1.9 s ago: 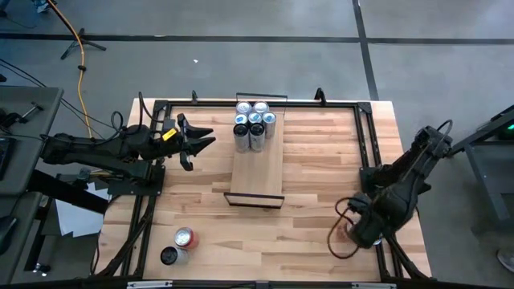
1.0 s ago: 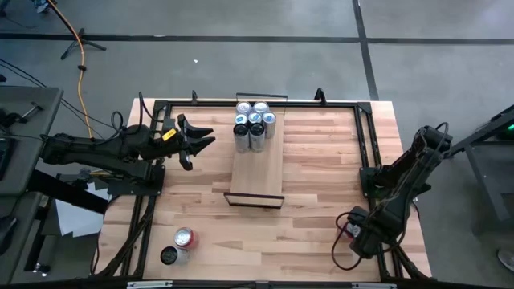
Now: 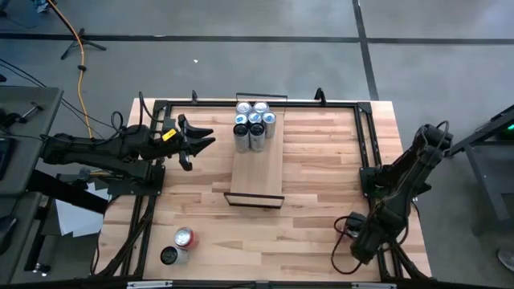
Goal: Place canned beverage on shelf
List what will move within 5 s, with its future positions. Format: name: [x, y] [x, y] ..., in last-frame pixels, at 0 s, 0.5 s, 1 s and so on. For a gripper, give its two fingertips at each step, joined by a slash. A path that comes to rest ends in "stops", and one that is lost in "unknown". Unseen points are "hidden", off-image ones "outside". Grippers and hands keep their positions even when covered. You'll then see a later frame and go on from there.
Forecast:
slim blue and silver can: hidden [334, 238] [283, 175] [269, 159] [267, 161] [266, 163] [267, 165] hidden hidden hidden hidden
robot's left gripper: [214, 132]/[215, 137] [214, 132]/[215, 137] [213, 131]/[214, 137] [215, 137]/[217, 146] [230, 156]/[232, 166] [250, 166]/[250, 166] [256, 165]/[256, 165] [259, 167]/[259, 167] [259, 170]/[259, 170] [259, 169]/[259, 169] [253, 165]/[253, 165]
robot's right gripper: [368, 250]/[374, 240] [341, 254]/[343, 242] [295, 173]/[300, 161] [275, 162]/[279, 151] [273, 166]/[277, 155] [273, 166]/[277, 155] [275, 168]/[278, 158] [272, 170]/[276, 160] [267, 172]/[273, 160] [268, 171]/[273, 159] [269, 167]/[273, 154]

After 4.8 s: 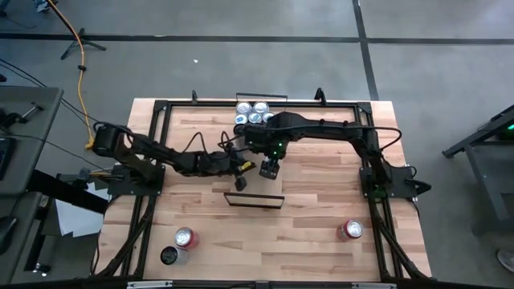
slim blue and silver can: hidden hidden [270, 166] [270, 166] [270, 166] [268, 166] [266, 167] [265, 163] [265, 159] [262, 158] [254, 157]
robot's left gripper: [255, 165]/[255, 165] [243, 167]/[243, 167] [229, 167]/[229, 167] [207, 139]/[207, 139] [197, 132]/[197, 132] stops
robot's right gripper: [270, 170]/[274, 157] [273, 158]/[277, 145] [292, 165]/[295, 150] [286, 181]/[290, 169] [275, 174]/[281, 162] [271, 170]/[278, 164] [269, 173]/[275, 163] [266, 170]/[272, 162] [266, 162]/[272, 153] [264, 159]/[270, 149] [253, 161]/[258, 150]

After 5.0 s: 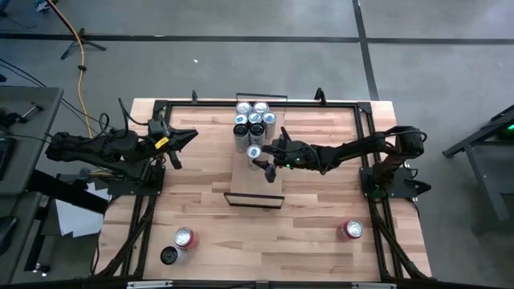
slim blue and silver can: [254, 157] [259, 159] [276, 156] [295, 140] [286, 127] [282, 126] stops
robot's right gripper: [253, 161]/[258, 150] [254, 159]/[257, 152] [280, 161]/[283, 152] [299, 139]/[304, 133] [285, 127]/[290, 121] [278, 126]/[283, 120] [279, 127]/[284, 121] [278, 128]/[285, 120] [279, 128]/[286, 120] [277, 128]/[286, 117] [281, 129]/[291, 115]

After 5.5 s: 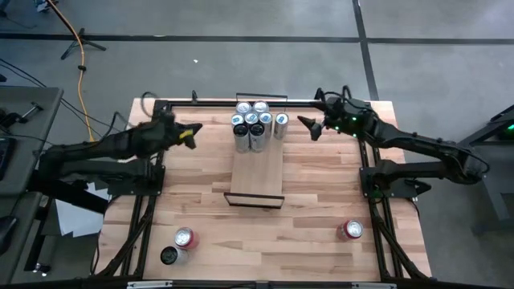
robot's left gripper: [200, 125]/[200, 125] [215, 124]/[215, 124] [216, 133]/[216, 133] [215, 134]/[215, 134] [225, 131]/[225, 131] [228, 135]/[228, 135] [228, 134]/[228, 134] [232, 130]/[232, 130] [234, 129]/[234, 129] [226, 117]/[226, 117] [222, 110]/[222, 110]
robot's right gripper: [298, 116]/[308, 104] [300, 124]/[307, 117] [300, 134]/[308, 128] [302, 124]/[312, 124] [303, 122]/[313, 122] [303, 121]/[313, 122] [305, 117]/[316, 119] [305, 117]/[316, 119] [305, 117]/[316, 119] [307, 130]/[319, 132] [306, 141]/[316, 134]

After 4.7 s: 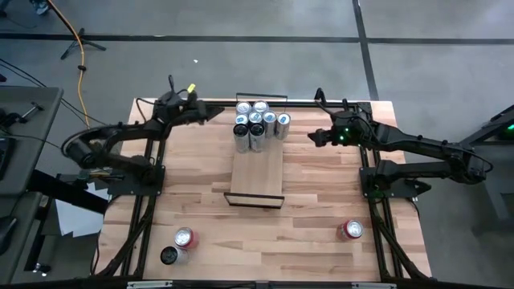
robot's left gripper: [224, 111]/[224, 111] [218, 112]/[218, 112] [201, 119]/[201, 119] [203, 120]/[203, 120] [191, 111]/[187, 117] [218, 121]/[203, 142] [199, 183]/[195, 195] [169, 230]/[172, 248] [161, 246]/[163, 266] [167, 244]/[169, 264] [167, 241]/[171, 260]
robot's right gripper: [308, 135]/[321, 133] [303, 144]/[311, 135] [297, 133]/[301, 126] [300, 119]/[300, 112] [297, 128]/[297, 121] [297, 128]/[297, 121] [297, 130]/[297, 122] [296, 131]/[297, 123] stops

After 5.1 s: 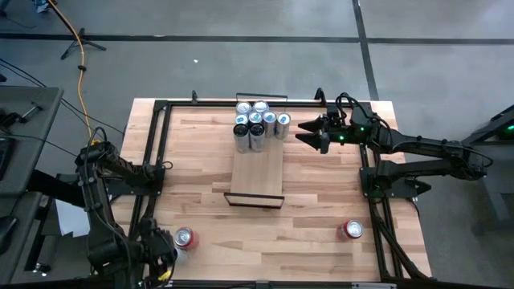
white can with black top: [174, 256] [174, 256] [174, 256] [171, 258] [192, 217] [231, 162] [250, 157] [255, 161] stops
robot's left gripper: [168, 243]/[171, 262] [170, 248]/[173, 267] [170, 243]/[173, 262] [164, 247]/[167, 259] [184, 205]/[186, 212] [223, 141]/[226, 151] [245, 149]/[247, 160] [254, 155]/[255, 165] [254, 151]/[256, 168] [246, 135]/[251, 151] [215, 111]/[222, 125]
robot's right gripper: [296, 134]/[298, 125] [296, 135]/[298, 126] [296, 135]/[298, 127] [296, 136]/[298, 127] [295, 134]/[299, 125] [297, 140]/[294, 127] [294, 167]/[299, 152] [286, 176]/[292, 165] [285, 176]/[290, 165] [280, 170]/[285, 162] [264, 173]/[271, 155]

